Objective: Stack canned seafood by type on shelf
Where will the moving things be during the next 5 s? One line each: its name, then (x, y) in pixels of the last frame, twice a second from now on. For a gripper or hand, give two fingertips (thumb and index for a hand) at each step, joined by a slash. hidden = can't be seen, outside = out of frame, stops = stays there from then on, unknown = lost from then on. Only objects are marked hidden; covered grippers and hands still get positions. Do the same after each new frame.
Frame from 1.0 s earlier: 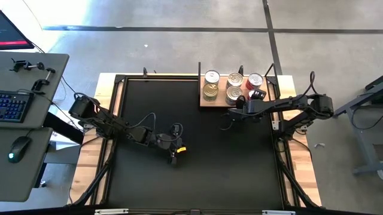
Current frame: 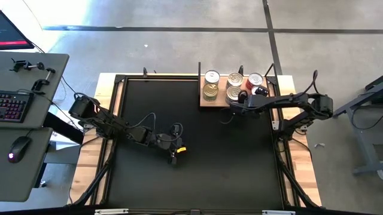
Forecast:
left gripper: (178, 152)/(178, 152) (180, 153)/(180, 153) (182, 150)/(182, 150) (178, 134)/(178, 133) (164, 119)/(164, 118) (152, 121)/(152, 120) (151, 126)/(151, 125) stops
right gripper: (250, 96)/(266, 97) (236, 122)/(245, 120) (226, 145)/(225, 142) (233, 139)/(233, 138) (239, 138)/(239, 137) (239, 139)/(239, 138) (238, 140)/(238, 139) (239, 137)/(239, 136) (242, 130)/(242, 128) (241, 125)/(241, 124) (241, 124)/(241, 122)

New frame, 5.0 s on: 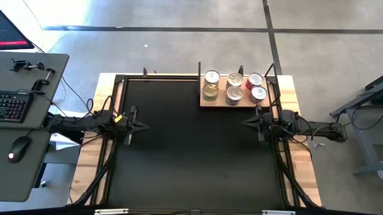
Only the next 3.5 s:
human hand: outside outside outside outside (17, 164)/(5, 152) (19, 150)/(13, 139) stops

